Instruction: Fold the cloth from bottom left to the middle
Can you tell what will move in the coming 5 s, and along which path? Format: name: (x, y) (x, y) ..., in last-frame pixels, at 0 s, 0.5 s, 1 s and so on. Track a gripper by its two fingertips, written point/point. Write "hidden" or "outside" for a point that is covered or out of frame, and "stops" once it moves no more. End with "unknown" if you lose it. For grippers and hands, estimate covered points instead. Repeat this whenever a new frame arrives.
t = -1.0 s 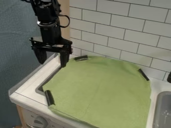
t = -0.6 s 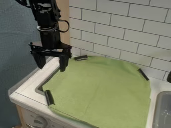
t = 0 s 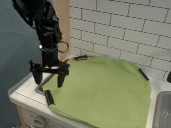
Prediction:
green cloth: (101, 92) (101, 92) (101, 92) (100, 92) (101, 92) (102, 91) (105, 90) (109, 90) (112, 90) (114, 90) (114, 90)
black robot gripper: (39, 84)/(60, 87) (41, 91)/(59, 93) (44, 92)/(56, 95) (48, 93)/(53, 95) (50, 89)/(53, 90) (51, 78)/(55, 79) (64, 77)/(68, 78) (79, 78)/(85, 78) (94, 78)/(102, 79) (98, 73)/(111, 74) (95, 63)/(116, 65)

